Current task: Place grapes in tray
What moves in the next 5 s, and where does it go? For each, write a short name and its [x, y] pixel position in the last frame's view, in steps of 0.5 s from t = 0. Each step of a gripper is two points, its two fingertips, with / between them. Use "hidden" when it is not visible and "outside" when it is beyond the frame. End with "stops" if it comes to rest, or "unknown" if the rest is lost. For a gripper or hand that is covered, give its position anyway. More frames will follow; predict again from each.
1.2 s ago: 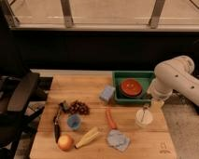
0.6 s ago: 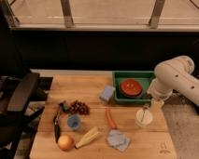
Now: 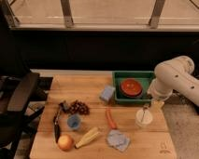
robot's right gripper: [153, 112]/[148, 94] [153, 112]/[148, 94] [153, 112]/[148, 94] [147, 109]/[140, 90] [123, 112]/[115, 93] [119, 113]/[110, 95] [112, 112]/[103, 94] [90, 112]/[82, 96] [83, 112]/[75, 98] [81, 115]/[74, 102] [80, 114]/[77, 109]

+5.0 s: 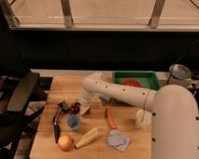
bunch of dark red grapes: [79, 108] [81, 108] [81, 103] [85, 82] [93, 66] [97, 61] [108, 59] [123, 60] [125, 62] [124, 66] [124, 70]
robot's right gripper: [80, 114]/[77, 109] [79, 108]/[78, 107] [81, 101]/[81, 99] [86, 79]/[85, 78] [95, 60]/[94, 58] [95, 59]/[95, 58] [109, 55]/[108, 54] [127, 56]/[126, 55] [126, 60]/[126, 59] [127, 66]/[126, 56] [125, 73]/[125, 55]

